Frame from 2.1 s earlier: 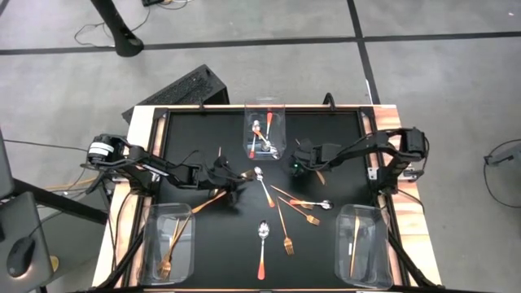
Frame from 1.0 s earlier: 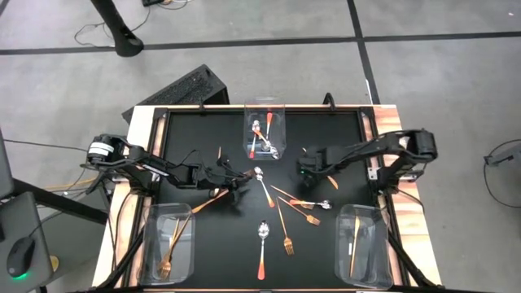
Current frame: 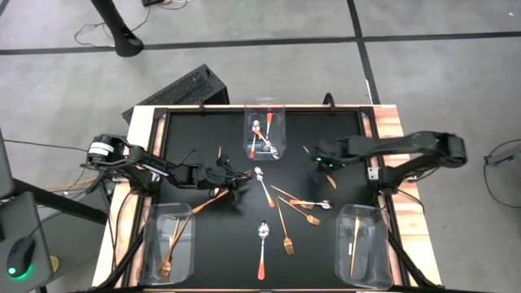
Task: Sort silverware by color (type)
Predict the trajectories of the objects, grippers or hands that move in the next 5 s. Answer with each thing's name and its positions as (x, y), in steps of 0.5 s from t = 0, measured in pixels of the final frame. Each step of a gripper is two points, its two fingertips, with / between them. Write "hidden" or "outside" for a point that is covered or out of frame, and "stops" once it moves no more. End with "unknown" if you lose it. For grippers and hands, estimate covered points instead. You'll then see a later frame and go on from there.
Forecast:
copper knife: (321, 168) (321, 168) (321, 168) (319, 168) (309, 177) stops
left gripper: (250, 176)/(248, 189) (250, 176)/(248, 189) (250, 176)/(248, 189) (248, 173)/(247, 187) (247, 173)/(247, 186) (247, 173)/(247, 186) (246, 168)/(246, 182) (247, 155)/(246, 168) (247, 170)/(247, 183) stops
right gripper: (316, 169)/(317, 181) (308, 165)/(310, 175) (300, 160)/(303, 169) (299, 161)/(301, 171) (309, 163)/(312, 173) (305, 166)/(305, 181) (308, 165)/(306, 183) (310, 164)/(308, 180) (309, 165)/(306, 179) (311, 168)/(308, 182) (313, 172)/(310, 185)

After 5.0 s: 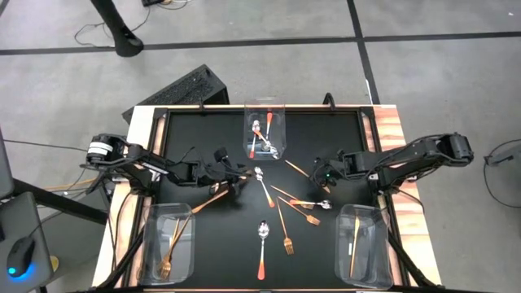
copper knife: (309, 177) (309, 177) (308, 176) (307, 176) (305, 176) (310, 174) (320, 168) (330, 177) (358, 222) (361, 244) (351, 242)
right gripper: (313, 172)/(310, 185) (312, 173)/(310, 184) (310, 174)/(308, 182) (306, 173)/(305, 179) (303, 173)/(302, 177) (306, 169)/(305, 174) (316, 164)/(315, 168) (326, 174)/(326, 178) (352, 219)/(354, 223) (358, 243)/(361, 245) (343, 229)/(359, 240)

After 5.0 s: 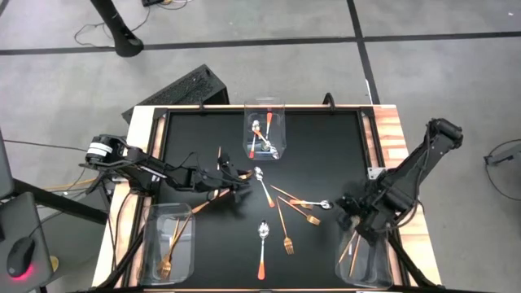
copper fork: (234, 180) (234, 180) (234, 180) (234, 180) (234, 179) (231, 177) (221, 181) (207, 195) (186, 226) (177, 239) (174, 245)
left gripper: (251, 173)/(251, 187) (253, 177)/(252, 186) (240, 176)/(239, 186) (229, 176)/(228, 187) (231, 177)/(230, 186) (231, 176)/(231, 180) (224, 178)/(224, 182) (211, 193)/(210, 196) (189, 226)/(186, 229) (179, 239)/(176, 242) (176, 243)/(172, 245)
right gripper: (343, 229)/(359, 240) (307, 207)/(313, 218) (285, 192)/(287, 203) (267, 183)/(265, 193) (267, 187)/(265, 196) (267, 187)/(265, 196) (268, 185)/(265, 195) (268, 184)/(265, 194) (268, 184)/(265, 194) (268, 181)/(264, 192) (267, 180)/(263, 190)

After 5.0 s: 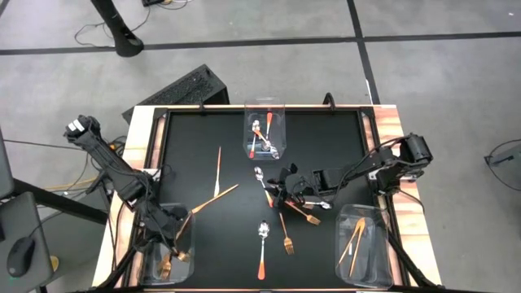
red-handled spoon: (265, 186) (265, 186) (265, 186) (265, 186) (265, 186) (265, 186) (265, 186) (265, 186) (266, 185) (270, 186) (271, 170)
copper fork: (294, 199) (294, 199) (294, 199) (294, 199) (294, 199) (294, 199) (294, 199) (294, 199) (294, 198) (299, 191) (303, 186)
left gripper: (176, 243)/(172, 245) (180, 246)/(166, 247) (184, 249)/(160, 250) (198, 222)/(186, 228) (210, 201)/(207, 211) (219, 189)/(218, 198) (228, 177)/(230, 186) (236, 174)/(239, 182) (238, 174)/(241, 182) (237, 176)/(239, 184) (236, 177)/(238, 186)
right gripper: (267, 180)/(263, 190) (266, 179)/(263, 188) (265, 177)/(263, 187) (267, 178)/(266, 189) (267, 179)/(267, 192) (265, 182)/(265, 195) (264, 185)/(264, 198) (261, 184)/(262, 197) (262, 183)/(264, 191) (266, 182)/(267, 187) (267, 166)/(268, 171)

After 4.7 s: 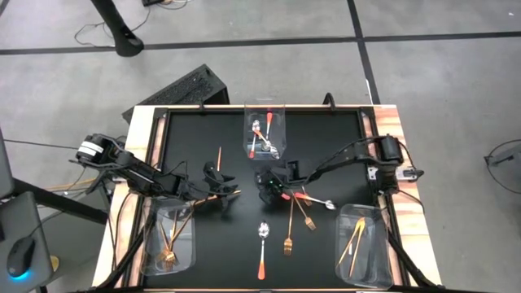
red-handled spoon: (272, 186) (271, 160) (269, 133) stops
red-handled spoon: (316, 200) (316, 200) (316, 200) (316, 200) (316, 200) (315, 200) (315, 200) (312, 193) (299, 163) (278, 137) (270, 120)
right gripper: (267, 181)/(268, 186) (267, 155)/(268, 160) (267, 129)/(268, 134) (273, 155)/(273, 168) (284, 187)/(283, 201) (291, 190)/(290, 200) (297, 192)/(297, 199) (302, 188)/(302, 193) (298, 161)/(297, 166) (278, 139)/(278, 143) (270, 124)/(270, 129)

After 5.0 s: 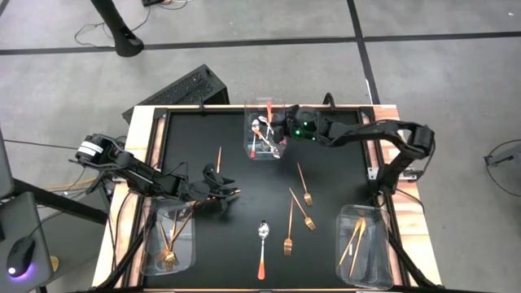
red-handled spoon: (270, 120) (265, 132) stops
copper fork: (304, 186) (304, 186) (304, 186) (305, 186) (305, 186) (301, 186) (278, 185) (265, 178) (267, 178) (266, 178) (240, 194)
left gripper: (234, 180)/(238, 189) (234, 179)/(237, 188) (233, 177)/(236, 186) (233, 175)/(236, 184) (234, 174)/(237, 183) (235, 174)/(237, 182) (237, 174)/(239, 182) (244, 170)/(247, 179) (252, 163)/(255, 174) (256, 170)/(256, 175) (234, 187)/(233, 190)
right gripper: (270, 124)/(270, 129) (269, 123)/(270, 135) (282, 155)/(283, 166) (288, 162)/(289, 172) (294, 170)/(294, 177) (295, 178)/(295, 183) (279, 183)/(278, 187) (264, 176)/(264, 179) stops

